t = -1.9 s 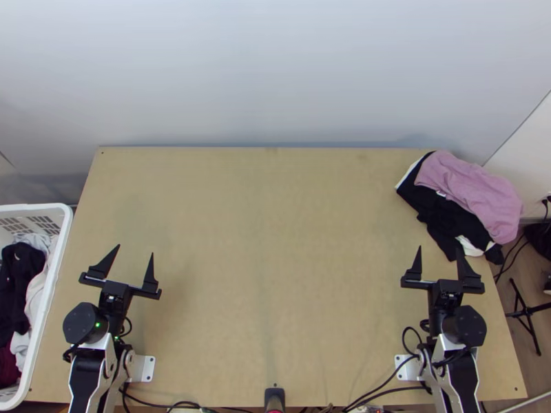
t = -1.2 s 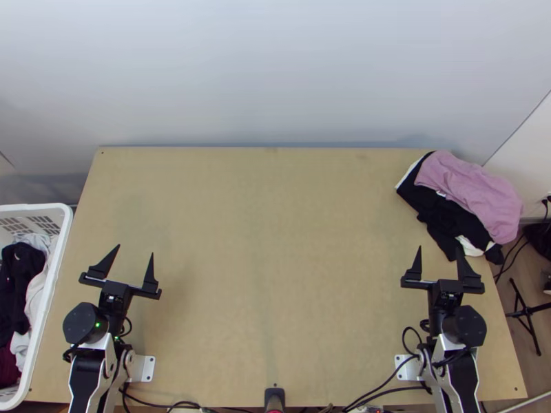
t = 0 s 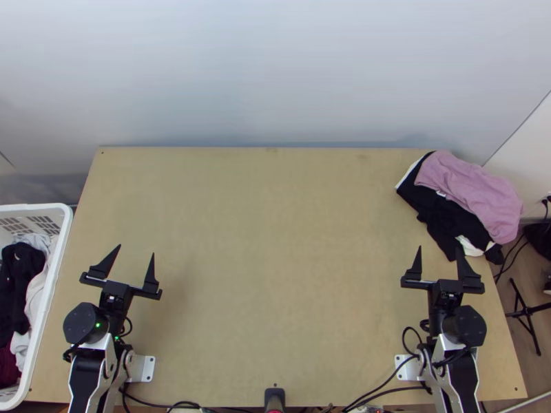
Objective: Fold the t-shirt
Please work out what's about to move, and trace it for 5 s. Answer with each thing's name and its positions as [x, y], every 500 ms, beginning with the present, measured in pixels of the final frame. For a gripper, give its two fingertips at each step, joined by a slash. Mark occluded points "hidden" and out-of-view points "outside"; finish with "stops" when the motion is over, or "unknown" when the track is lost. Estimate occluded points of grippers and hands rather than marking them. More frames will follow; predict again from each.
robot's left gripper: [126, 246]/[160, 257] [126, 246]/[160, 257] [140, 249]/[171, 259] [144, 250]/[175, 261] [142, 249]/[173, 259] [130, 239]/[164, 251] [58, 212]/[98, 213] outside/[25, 266] outside/[14, 300] outside/[21, 313] [17, 317]/[27, 318]
robot's right gripper: [417, 246]/[457, 248] [418, 246]/[457, 248] [417, 246]/[457, 248] [408, 246]/[446, 247] [405, 246]/[442, 246] [419, 232]/[461, 231] [456, 199]/[507, 200] [460, 170]/[513, 171] [446, 160]/[498, 158] [445, 156]/[496, 154] [451, 148]/[503, 147]

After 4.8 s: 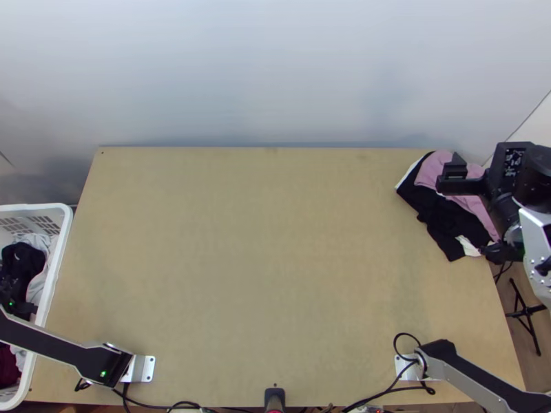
black t-shirt: [15, 288] [15, 286] [15, 283] [38, 269] [126, 262] [201, 267] [229, 272] stops
robot's left gripper: [8, 315]/[29, 316] [24, 320]/[24, 320] [9, 291]/[9, 291] [63, 234]/[63, 234] [180, 207]/[180, 207] [308, 237]/[319, 256] [235, 213]/[252, 240] [156, 261]/[174, 278] [146, 285]/[164, 300] [149, 284]/[168, 295] [163, 298]/[171, 303]
robot's right gripper: [448, 151]/[500, 149] [452, 146]/[505, 145] [455, 144]/[508, 143] [465, 152]/[519, 153] [478, 203]/[530, 208] [491, 245]/[541, 256] [471, 236]/[516, 244] [367, 262]/[396, 249] [329, 266]/[352, 249] [304, 273]/[323, 257] [298, 261]/[315, 248]

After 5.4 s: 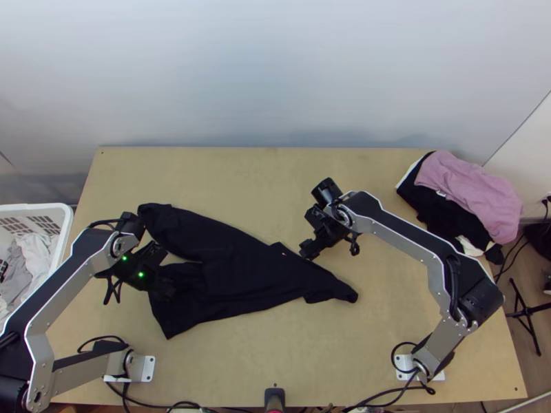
black t-shirt: [229, 272] [229, 272] [227, 272] [216, 268] [194, 258] [191, 259] [191, 260] [191, 239] [224, 217] [243, 226] [248, 226]
robot's left gripper: [165, 294]/[176, 299] [157, 273]/[179, 283] [172, 274]/[174, 275] [130, 248]/[130, 248] [90, 221]/[90, 221] [79, 232]/[79, 232] [78, 234]/[78, 234] [75, 227]/[75, 227] [76, 182]/[76, 182] [121, 184]/[121, 184] [147, 186]/[147, 186]
robot's right gripper: [301, 258]/[316, 247] [301, 260]/[317, 249] [304, 261]/[320, 250] [308, 259]/[324, 248] [292, 261]/[310, 249] [258, 281]/[272, 267] [259, 285]/[262, 281] [287, 228]/[287, 228] [349, 200]/[349, 200] [362, 221]/[363, 221] [342, 223]/[342, 223]

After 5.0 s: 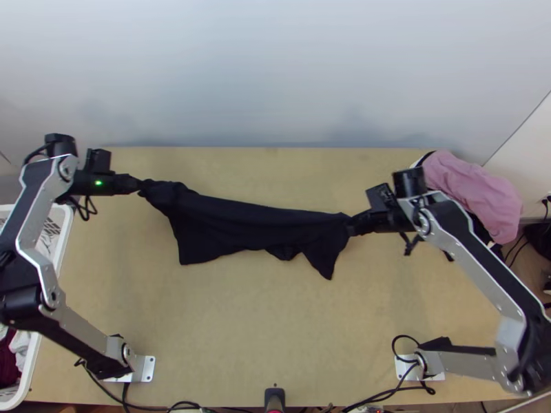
robot's left gripper: [147, 186]/[147, 186] [132, 179]/[152, 180] [175, 217]/[191, 241] [186, 242]/[196, 270] [190, 250]/[196, 271] [192, 252]/[197, 268] [194, 248]/[194, 248] [188, 240]/[188, 240] [183, 237]/[183, 237] [179, 238]/[179, 238] [176, 238]/[176, 238]
robot's right gripper: [342, 223]/[342, 223] [335, 215]/[335, 215] [336, 216]/[336, 216] [338, 214]/[338, 214] [340, 213]/[340, 213] [340, 215]/[340, 215] [339, 219]/[339, 219] [331, 217]/[347, 213] [335, 231]/[355, 227] [330, 237]/[345, 234] [335, 229]/[336, 229]

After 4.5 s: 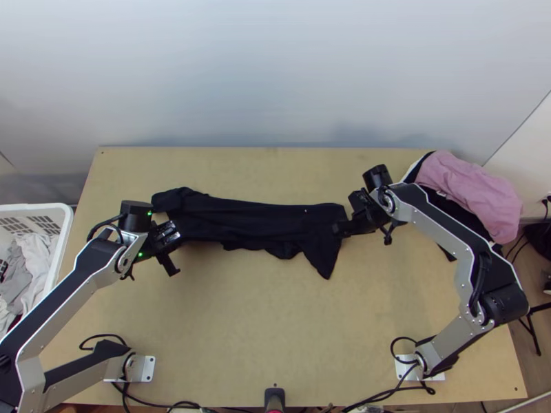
black t-shirt: [254, 225] [254, 222] [254, 219] [252, 193] [271, 219] [261, 253] [256, 263] [252, 253] [250, 251] [249, 255] [248, 261]
robot's left gripper: [179, 238]/[179, 238] [176, 238]/[176, 238] [151, 212]/[151, 212] [76, 143]/[76, 143] [31, 167]/[31, 167] [63, 183]/[63, 183] [148, 190]/[148, 190] [160, 175]/[160, 175] [160, 181]/[160, 181] [156, 185]/[156, 185] [169, 211]/[169, 211]
robot's right gripper: [330, 237]/[345, 234] [335, 229]/[336, 229] [352, 201]/[352, 201] [404, 138]/[404, 138] [501, 158]/[501, 158] [464, 177]/[464, 176] [366, 190]/[366, 190] [340, 168]/[340, 168] [327, 173]/[327, 173] [327, 183]/[328, 183] [333, 209]/[333, 208]

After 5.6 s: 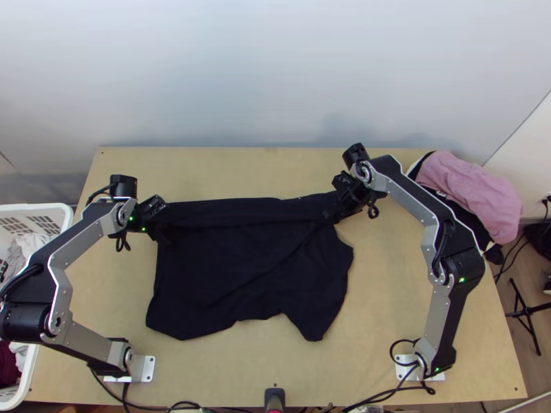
black t-shirt: [248, 263] [248, 263] [248, 263] [248, 263] [248, 263] [248, 263] [248, 263] [248, 263] [249, 262] [253, 256] [255, 249]
robot's left gripper: [169, 226]/[169, 226] [149, 204]/[167, 223] [161, 229]/[169, 258] [177, 272]/[173, 304] [187, 296]/[181, 327] [188, 308]/[184, 339] [182, 314]/[178, 345] [177, 318]/[174, 345] [176, 324]/[176, 327] [173, 296]/[173, 296] [160, 246]/[160, 246]
robot's right gripper: [332, 221]/[336, 220] [332, 221]/[354, 211] [342, 248]/[363, 231] [343, 297]/[357, 271] [336, 319]/[348, 291] [332, 320]/[343, 294] [329, 318]/[339, 295] [329, 311]/[336, 296] [330, 303]/[330, 303] [338, 291]/[338, 291] [339, 254]/[339, 254]

